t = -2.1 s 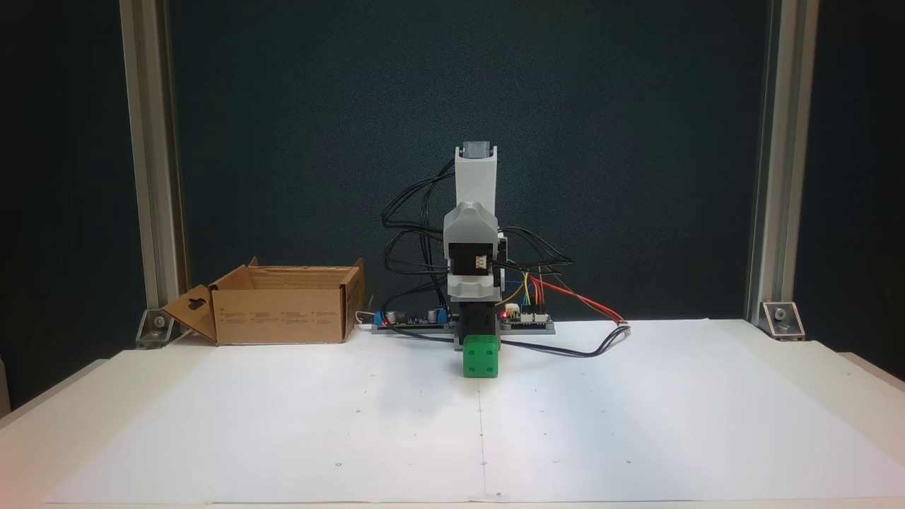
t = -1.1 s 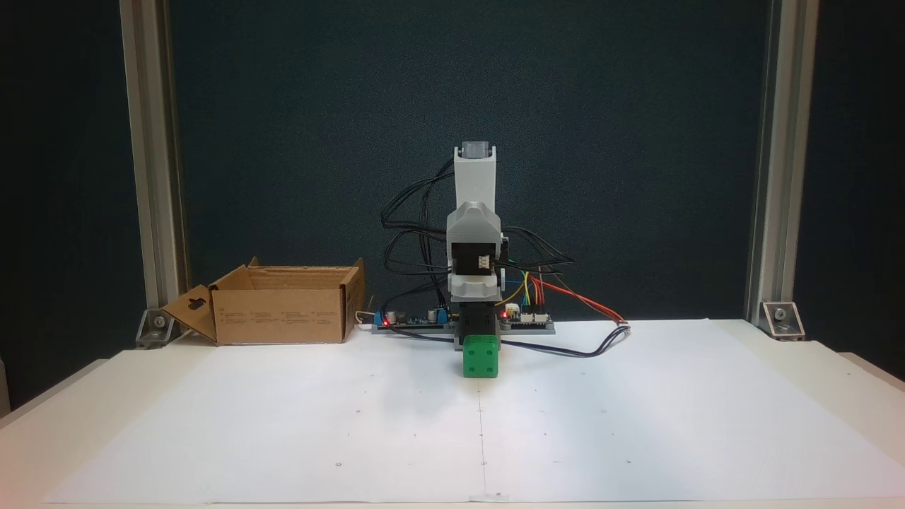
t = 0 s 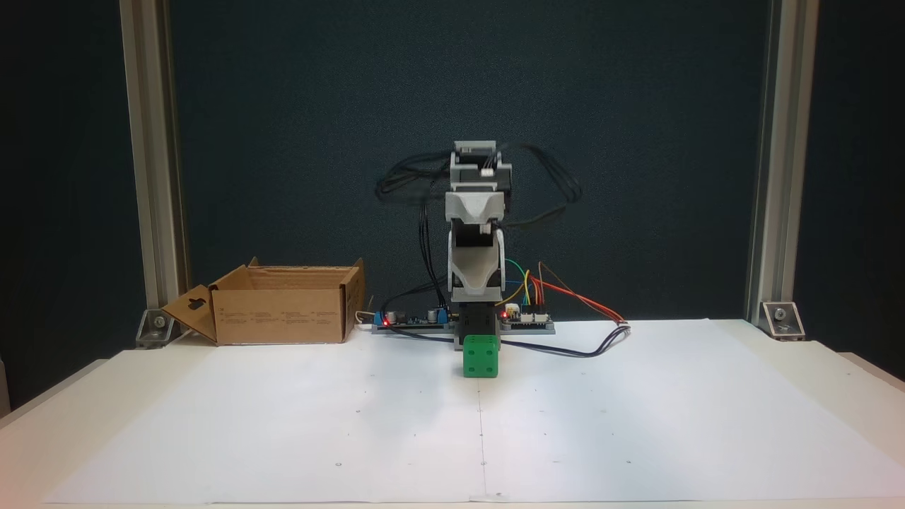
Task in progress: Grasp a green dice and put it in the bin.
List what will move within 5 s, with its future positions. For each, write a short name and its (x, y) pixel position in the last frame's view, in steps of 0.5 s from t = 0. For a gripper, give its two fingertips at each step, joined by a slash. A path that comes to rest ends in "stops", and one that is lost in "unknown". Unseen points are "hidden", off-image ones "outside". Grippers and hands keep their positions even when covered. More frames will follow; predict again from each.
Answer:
robot gripper: (475, 215)/(475, 288) (474, 238)/(475, 269) (474, 273)/(476, 285) (473, 304)/(477, 304) (473, 328)/(477, 322) (476, 342)/(479, 333) (477, 354)/(481, 342) (476, 369)/(480, 354) (475, 375)/(479, 359) (475, 381)/(479, 364) (474, 382)/(478, 366)

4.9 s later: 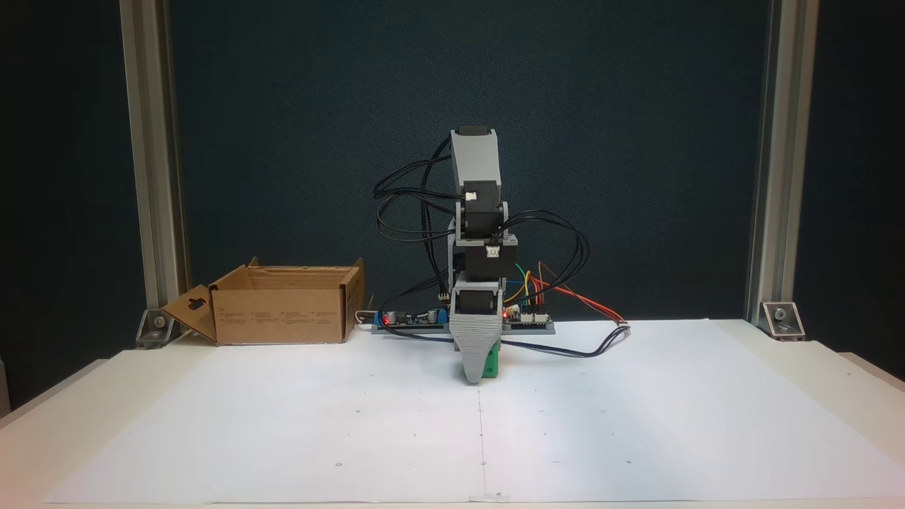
green dice: (481, 356) (481, 356) (482, 290) (419, 242) (315, 231) (273, 247) hidden hidden hidden hidden hidden
robot gripper: (474, 383)/(478, 366) (475, 379)/(478, 365) (478, 311)/(481, 301) (398, 256)/(431, 252) (289, 233)/(330, 246) (248, 248)/(292, 265) (253, 251)/(300, 273) (246, 192)/(288, 235) (297, 156)/(331, 226) (491, 163)/(488, 246) (467, 215)/(468, 295)

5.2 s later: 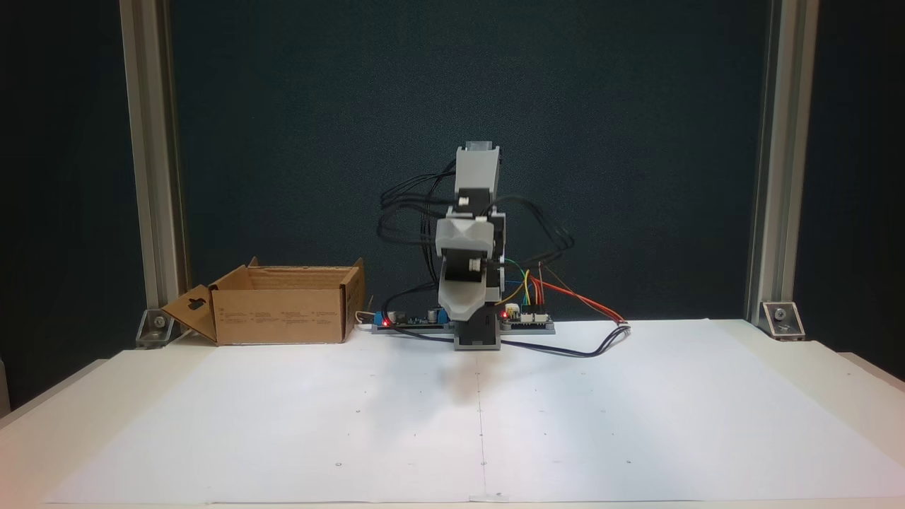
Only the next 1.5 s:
robot gripper: (457, 236)/(460, 315) (457, 207)/(460, 288) (468, 189)/(469, 270) (477, 181)/(477, 262)

